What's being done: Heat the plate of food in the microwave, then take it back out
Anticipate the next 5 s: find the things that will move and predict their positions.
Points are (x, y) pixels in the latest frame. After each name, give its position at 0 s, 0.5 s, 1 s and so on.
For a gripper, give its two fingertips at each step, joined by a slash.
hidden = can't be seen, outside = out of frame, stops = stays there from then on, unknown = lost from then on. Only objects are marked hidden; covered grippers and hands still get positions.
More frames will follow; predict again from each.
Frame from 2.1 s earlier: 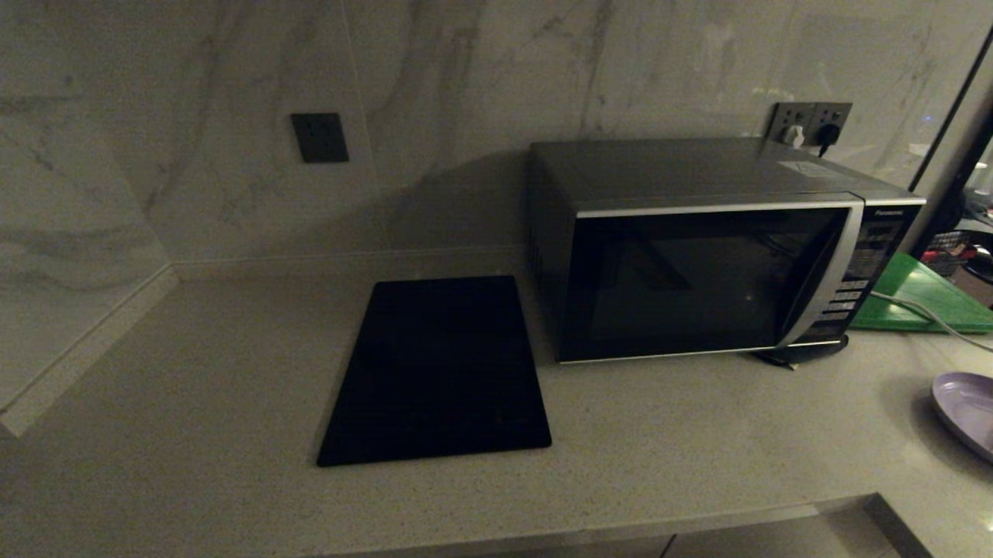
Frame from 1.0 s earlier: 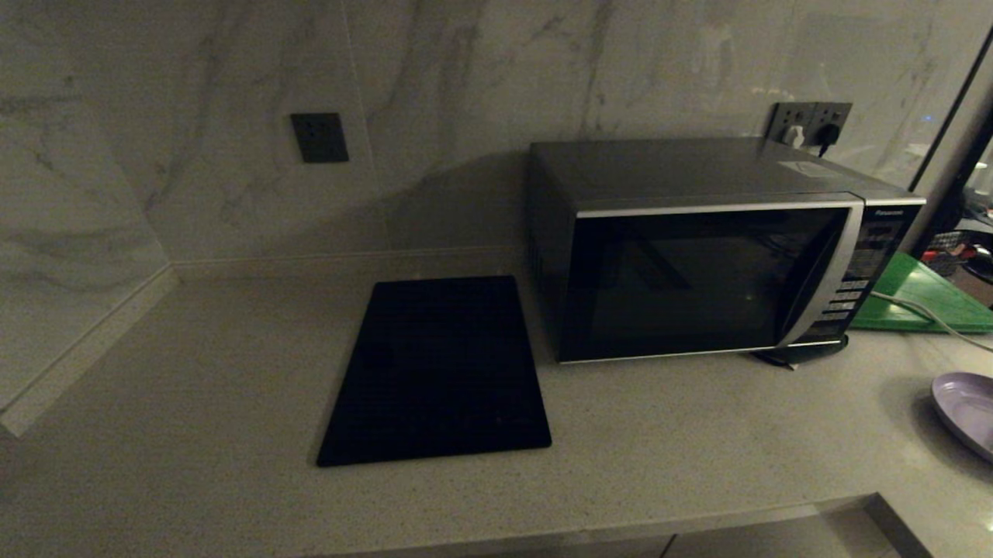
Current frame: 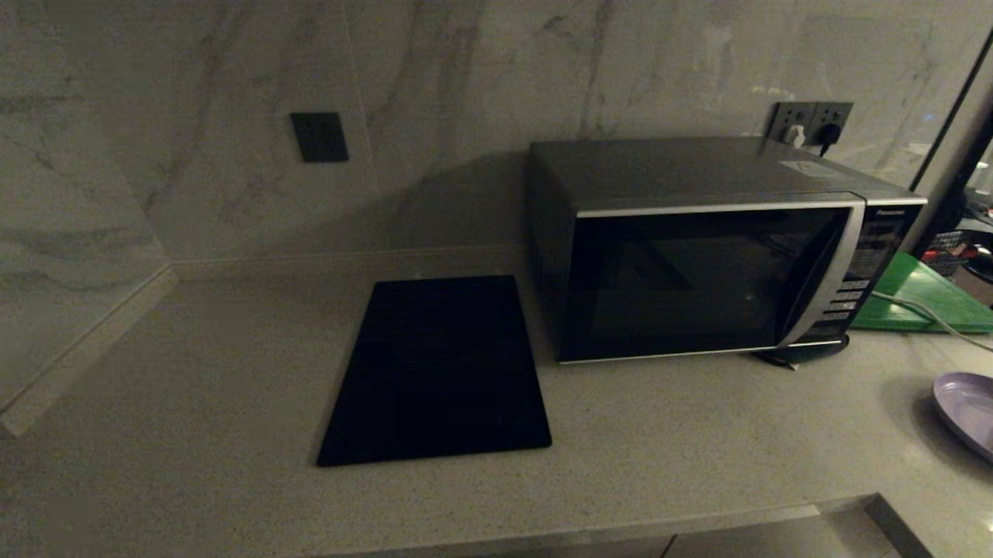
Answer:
right gripper: outside outside (934, 256)/(975, 263) (819, 256)/(889, 263) (775, 256)/(848, 258) (801, 251)/(872, 256) outside outside outside outside (905, 294)/(970, 301)

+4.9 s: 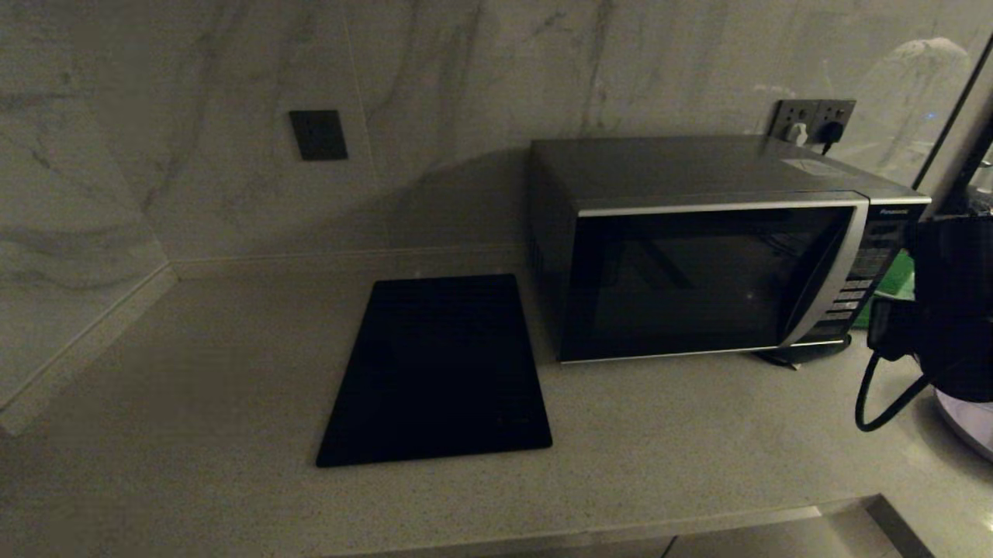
right gripper: (909, 295)/(974, 302) (874, 288)/(941, 294) (830, 284)/(898, 290) (809, 281)/(874, 287) (788, 279)/(850, 284) (796, 276)/(840, 279) (809, 275)/(833, 277) (817, 278)/(835, 279) stops

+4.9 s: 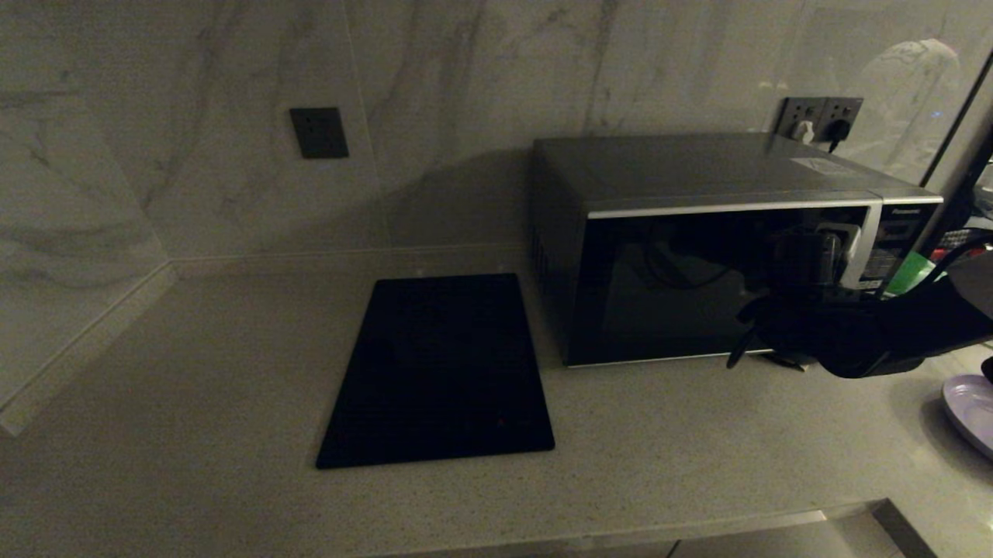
right gripper: (819, 281)/(841, 282) (821, 282)/(842, 284) (833, 288)/(852, 290) (831, 288)/(850, 290) (818, 284)/(842, 287) (872, 251)/(894, 255) (919, 207)/(936, 212) (921, 190)/(935, 194) (897, 191)/(909, 196) (874, 192)/(883, 197) (852, 204)/(861, 208)

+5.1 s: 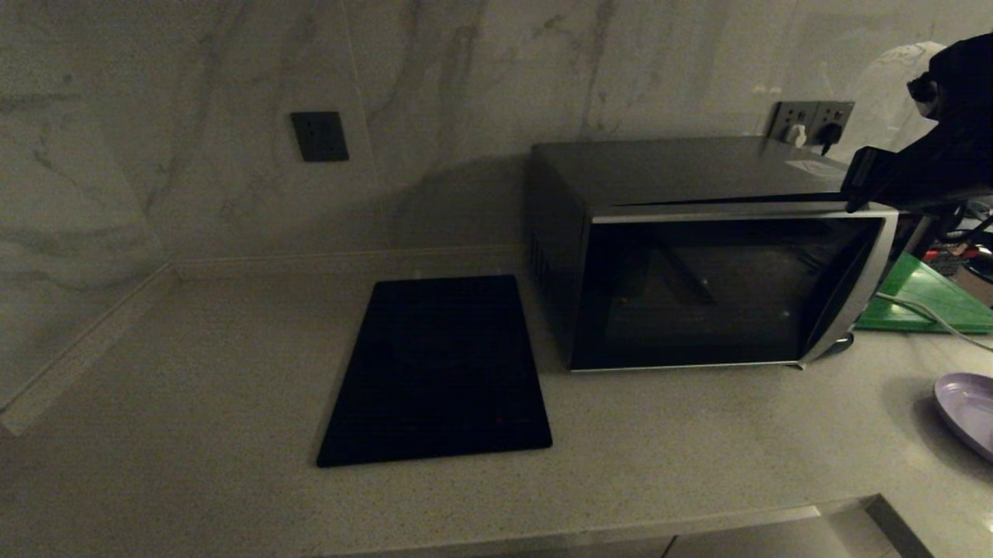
microwave door: (722, 291) (730, 296) (756, 314) (774, 361) (762, 408) (720, 425) (692, 431) (672, 432) stops
right gripper: (849, 206)/(858, 209) (864, 214)/(874, 217) (875, 231)/(887, 234) (910, 275)/(919, 283) (942, 347)/(950, 358) (937, 418)/(945, 430) (881, 471)/(892, 488) (798, 515)/(814, 539) (789, 523)/(804, 547) (815, 518)/(829, 541) outside

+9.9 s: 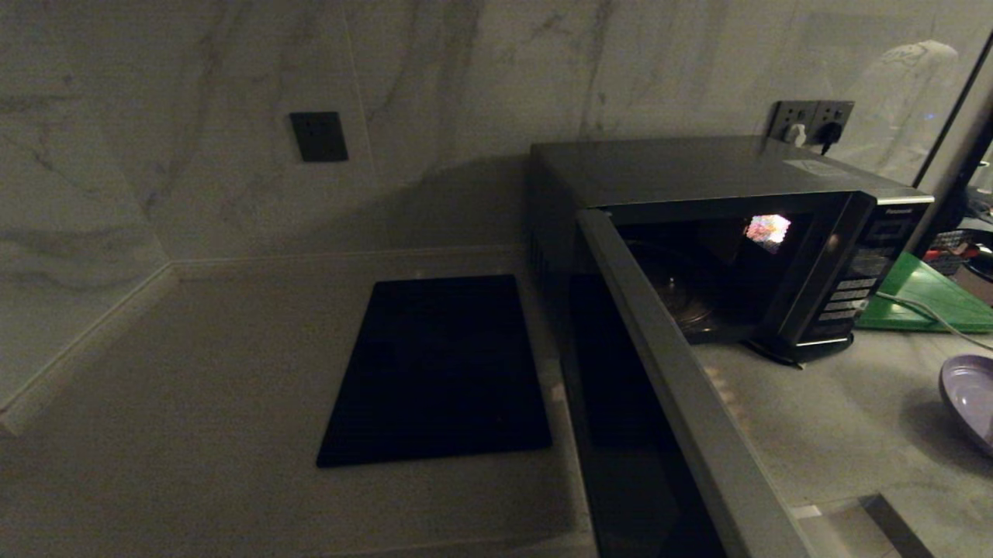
purple plate with fries: (990, 408) (991, 413) (991, 420) (991, 420) (991, 420) (991, 419) (990, 412) (988, 403) (974, 392) (900, 375) (817, 347)
right gripper: outside outside outside outside outside outside outside outside outside (945, 392)/(953, 406) (898, 372)/(906, 386)

